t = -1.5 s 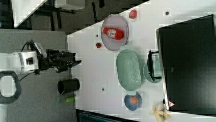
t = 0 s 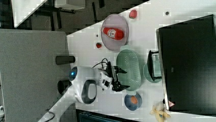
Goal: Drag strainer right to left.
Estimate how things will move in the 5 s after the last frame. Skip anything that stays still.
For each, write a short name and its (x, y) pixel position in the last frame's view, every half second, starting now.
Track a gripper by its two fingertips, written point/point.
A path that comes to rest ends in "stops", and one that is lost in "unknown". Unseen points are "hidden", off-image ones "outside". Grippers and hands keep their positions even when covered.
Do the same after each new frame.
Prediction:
green oval strainer: (129, 70) (129, 70) (128, 70) (124, 72) (119, 74) (113, 75) (106, 74) (98, 74) (92, 75) (88, 77) (88, 77)
black robot gripper: (127, 72)/(130, 87) (127, 67)/(129, 81) (126, 63)/(128, 77) (121, 65)/(122, 78) (116, 67)/(117, 80) (110, 68)/(110, 80) (102, 68)/(103, 80) (95, 67)/(95, 79) (90, 69)/(91, 80) (89, 72)/(90, 82) (80, 65)/(84, 78)

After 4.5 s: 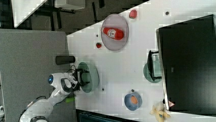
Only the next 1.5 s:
black robot gripper: (89, 72)/(90, 82) (80, 66)/(84, 78) (70, 59)/(77, 73) (63, 55)/(73, 70)

